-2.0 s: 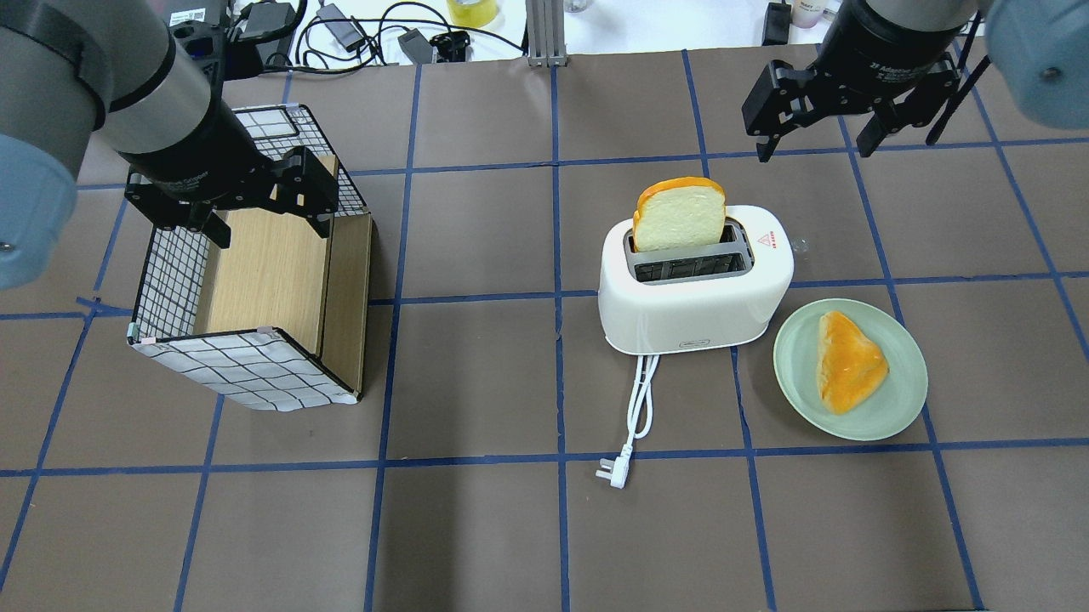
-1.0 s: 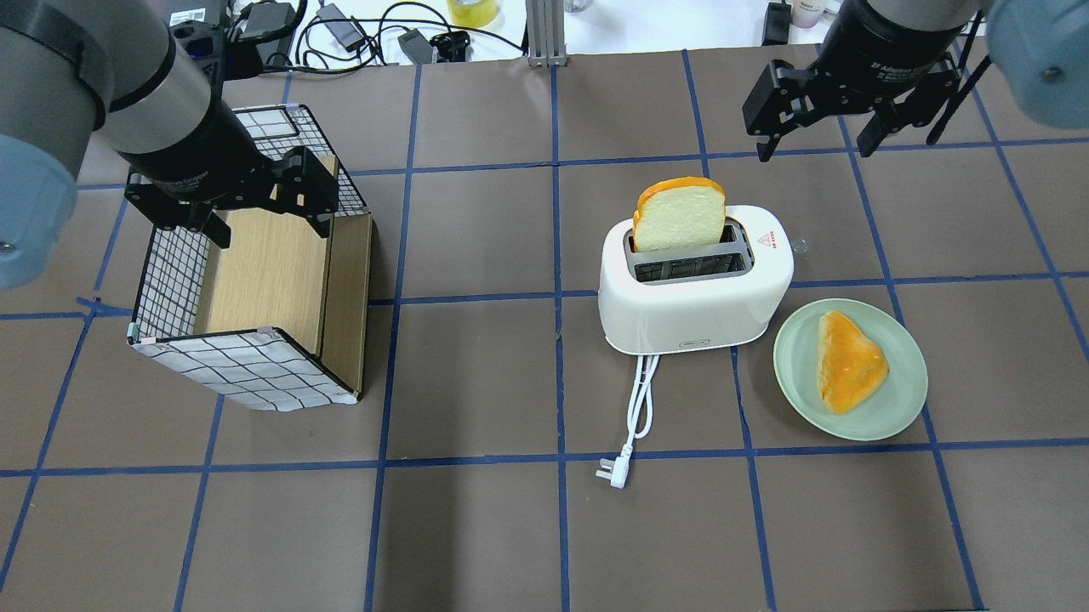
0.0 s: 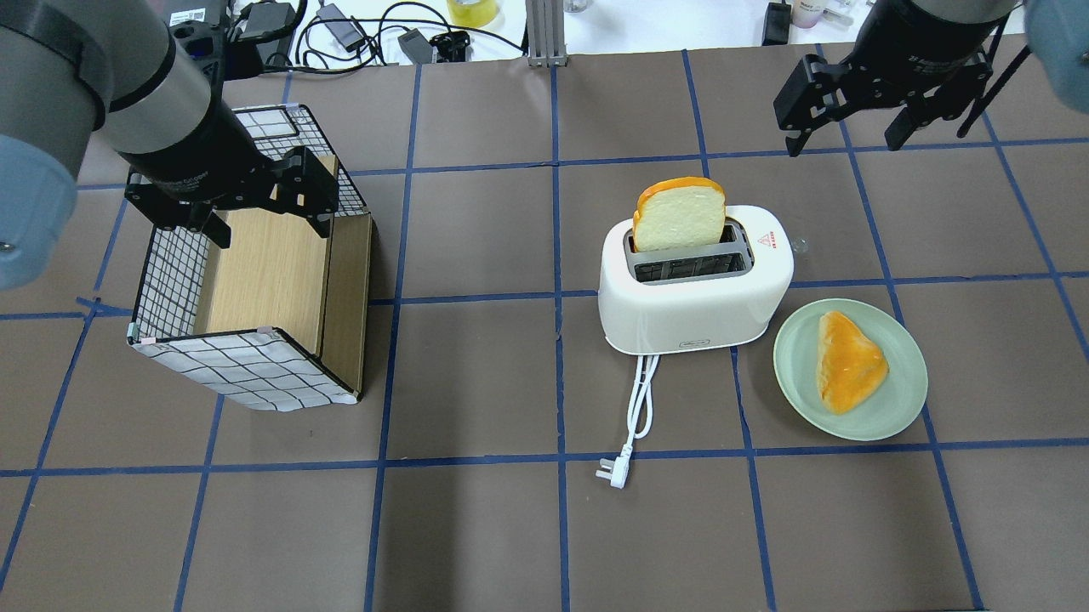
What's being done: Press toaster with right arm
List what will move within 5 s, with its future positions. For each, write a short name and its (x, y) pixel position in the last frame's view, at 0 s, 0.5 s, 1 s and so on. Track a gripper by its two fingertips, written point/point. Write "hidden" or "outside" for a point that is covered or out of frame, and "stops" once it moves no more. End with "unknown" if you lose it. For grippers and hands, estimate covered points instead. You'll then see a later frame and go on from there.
robot's right gripper: (797, 146)/(889, 140) (841, 137)/(922, 139) (820, 197)/(863, 201) (830, 224)/(844, 226) (824, 219)/(828, 220) (811, 219)/(811, 219) (806, 228)/(806, 228) (807, 241)/(808, 241) (802, 247)/(802, 247) (796, 246)/(796, 246) (791, 256)/(791, 256)

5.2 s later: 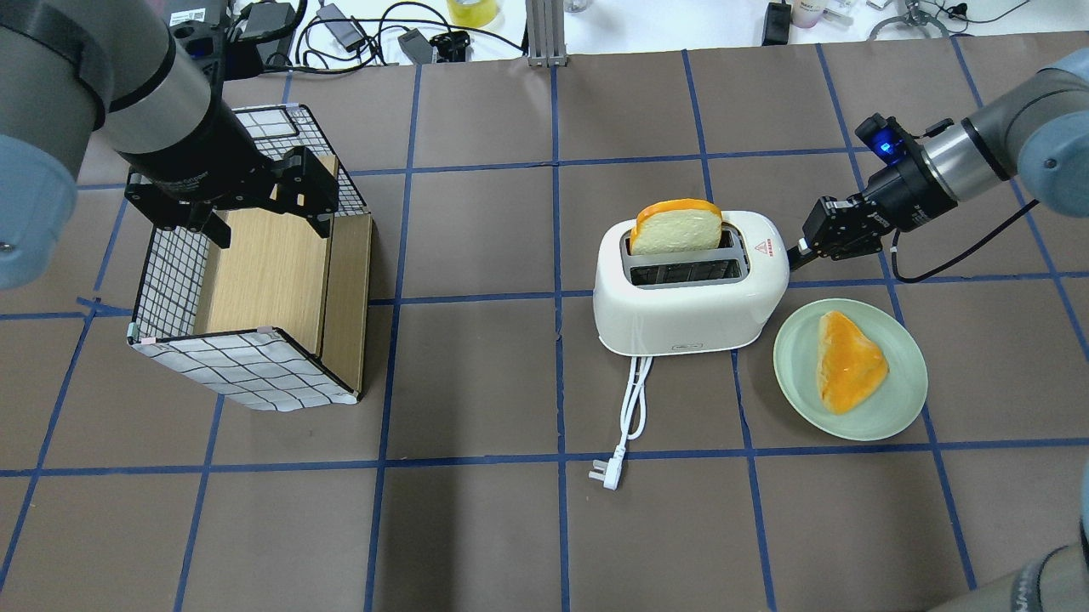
square bread slice: (676, 238) (677, 247) (684, 259) (689, 263) (689, 259) (691, 242) stops
robot's right gripper: (789, 262)/(789, 263) (786, 269)/(787, 269) (786, 270)/(786, 270) (786, 268)/(787, 268) (794, 259)/(794, 259) (814, 239)/(815, 239) (864, 211)/(864, 211) (937, 186)/(938, 186) (1006, 157)/(1014, 159) (960, 133)/(1039, 136) (873, 119)/(978, 129)

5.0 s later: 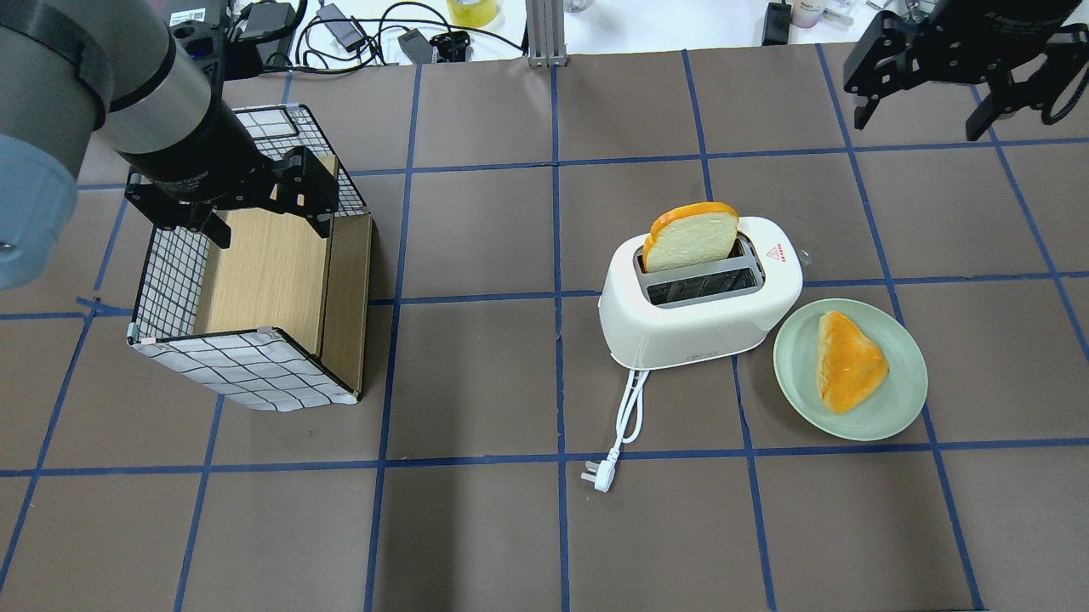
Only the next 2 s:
robot's right gripper: (868, 119)/(973, 129) (797, 122)/(895, 128) (782, 125)/(877, 128) (778, 129)/(873, 134) (769, 132)/(865, 136)

